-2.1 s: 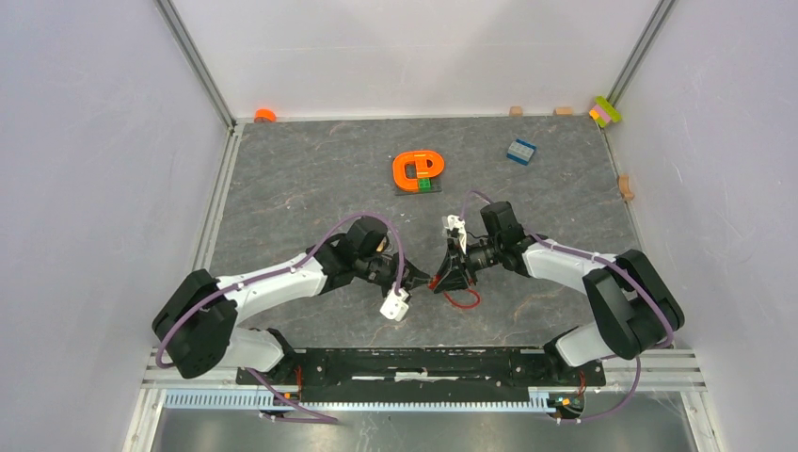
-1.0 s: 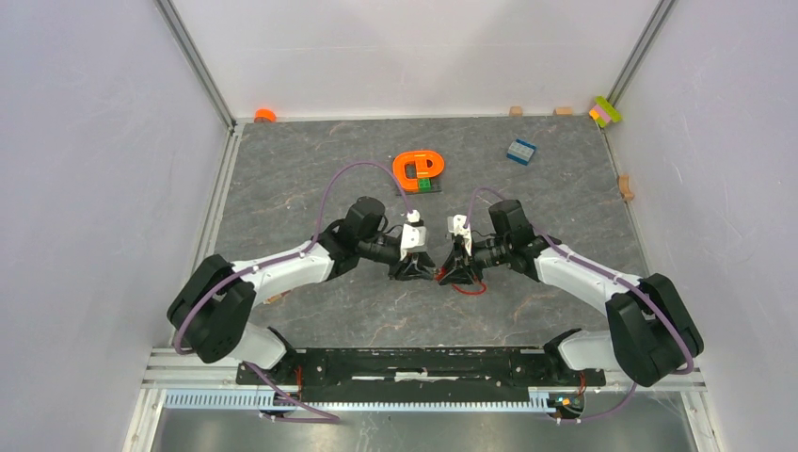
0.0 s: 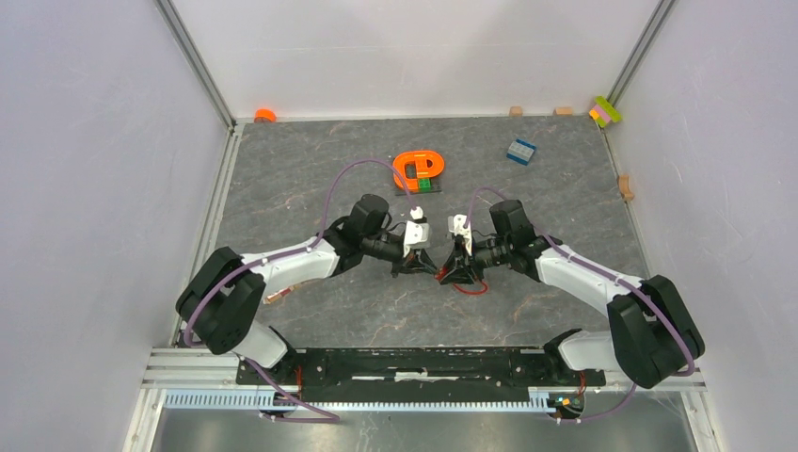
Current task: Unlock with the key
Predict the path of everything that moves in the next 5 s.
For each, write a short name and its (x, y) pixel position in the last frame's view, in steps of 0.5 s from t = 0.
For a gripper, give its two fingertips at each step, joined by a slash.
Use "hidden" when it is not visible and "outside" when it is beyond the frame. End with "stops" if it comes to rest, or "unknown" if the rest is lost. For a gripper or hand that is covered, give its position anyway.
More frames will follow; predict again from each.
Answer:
small silver key: (438, 271) (429, 261) (426, 256) (432, 260) (438, 264) (443, 267) (442, 267) (441, 266) (445, 275) stops
robot's left gripper: (437, 271)/(437, 271) (428, 260)/(428, 260) (422, 250)/(422, 260) (436, 264)/(435, 278) (440, 267)/(440, 271) (442, 267)/(442, 267) (442, 263)/(442, 263) (437, 262)/(437, 262) (434, 249)/(436, 261) (439, 251)/(437, 273) (446, 268)/(445, 280)

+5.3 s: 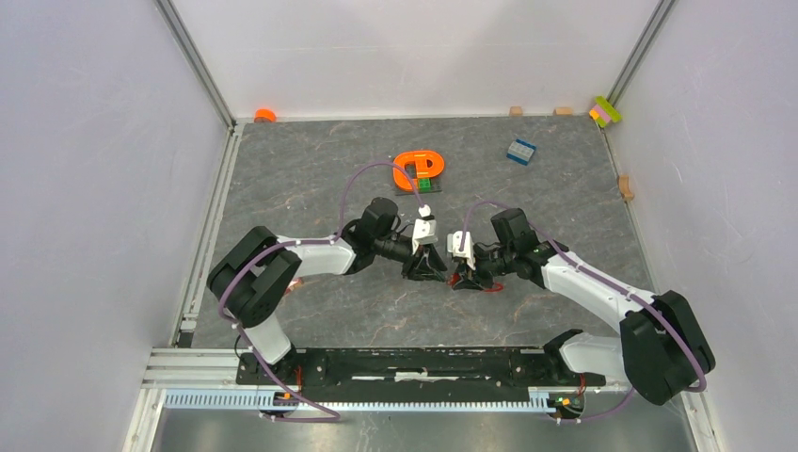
red cable padlock: (476, 282) (477, 283) (478, 284) (476, 285) (473, 288) (470, 293) (466, 295) (465, 293) (466, 292) (466, 289) (466, 283)
robot's left gripper: (447, 270)/(446, 278) (450, 277)/(450, 277) (452, 276)/(452, 276) (452, 276)/(452, 276) (447, 279)/(447, 279) (444, 287)/(444, 287) (440, 284)/(437, 288) (439, 280)/(434, 289) (440, 280)/(439, 283) (440, 280)/(440, 280) (430, 265)/(427, 280)

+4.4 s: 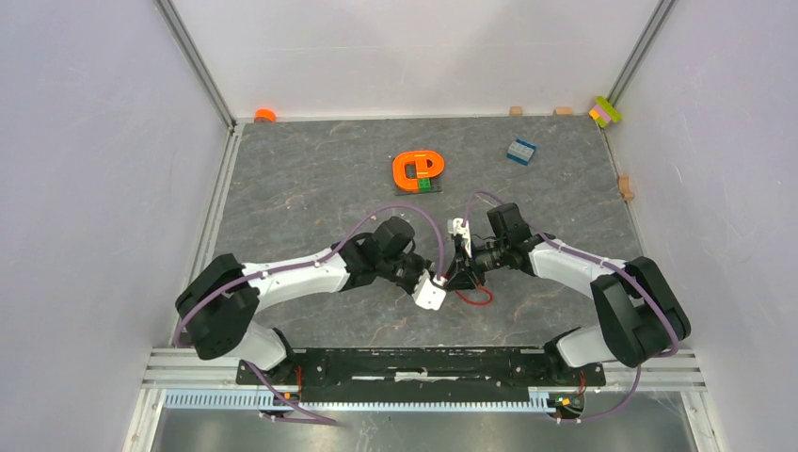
red cable padlock: (466, 291) (466, 285) (467, 281) (469, 281) (471, 281) (471, 276) (479, 277) (483, 279) (479, 279) stops
robot's left gripper: (440, 280)/(440, 280) (435, 271)/(430, 284) (439, 266)/(438, 280) (443, 268)/(443, 276) (445, 272)/(445, 272) (444, 268)/(444, 268) (435, 263)/(435, 263) (435, 254)/(435, 268) (447, 268)/(446, 283) (452, 275)/(452, 277) (448, 271)/(448, 271)
robot's right gripper: (443, 286)/(442, 281) (443, 285)/(443, 280) (445, 279)/(445, 274) (445, 278)/(445, 273) (447, 279)/(447, 274) (448, 277)/(448, 271) (455, 274)/(456, 268) (458, 281)/(459, 275) (454, 279)/(455, 273) stops

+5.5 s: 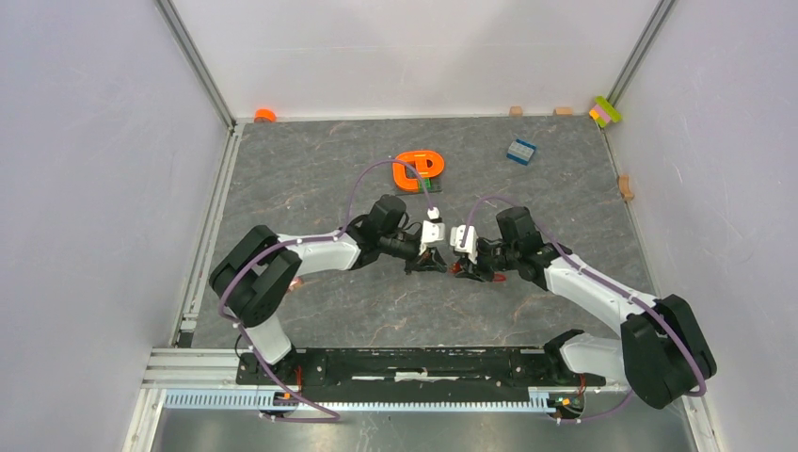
red cable padlock: (479, 272) (490, 278) (457, 255) (453, 250) stops
black cable padlock: hidden hidden (532, 260) (532, 260) (532, 260) (533, 264) (533, 270) (531, 273) (528, 275) (525, 274) (514, 268)
small silver key: (448, 270) (430, 267) (408, 270) (404, 273) (403, 272) (403, 272) (404, 271) (406, 270) (408, 268) (411, 265) (417, 258)
robot's left gripper: (445, 268)/(445, 268) (430, 263)/(430, 263) (406, 266)/(406, 266) (403, 272)/(403, 272) (402, 269)/(402, 269) (402, 270)/(402, 270) (402, 269)/(402, 269) (406, 265)/(406, 265) (408, 264)/(408, 264) (409, 265)/(409, 265) (415, 258)/(415, 258)
robot's right gripper: (457, 271)/(457, 266) (466, 277)/(467, 272) (433, 253)/(434, 249) (433, 253)/(438, 228) (491, 252)/(502, 223) (523, 270)/(533, 245) (520, 271)/(521, 265) (508, 287)/(513, 268) (505, 280)/(512, 255) (499, 273)/(504, 252) (495, 269)/(497, 258)

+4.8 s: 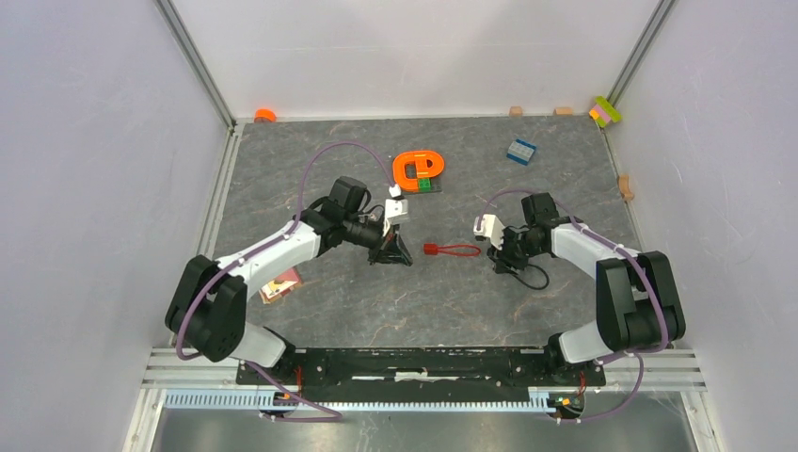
black cable padlock: (524, 272) (496, 259) (468, 245) (461, 257) (463, 264) (458, 268) (458, 263) (462, 253) (464, 248) stops
small silver key: (413, 263) (425, 247) (437, 230) (413, 254) (413, 263) hidden (425, 262) (430, 255) (433, 247) stops
robot's left gripper: (412, 262)/(412, 262) (427, 244)/(427, 244) (434, 230)/(434, 230) (413, 250)/(413, 250) (408, 262)/(408, 262) (418, 272)/(418, 272) (420, 258)/(420, 258) (429, 256)/(429, 256) (430, 246)/(430, 246) stops
robot's right gripper: (496, 269)/(497, 259) (473, 251)/(475, 239) (448, 246)/(448, 232) (443, 257)/(440, 242) (445, 269)/(440, 255) (439, 267)/(434, 252) (438, 278)/(434, 264) (442, 251)/(440, 237) stops

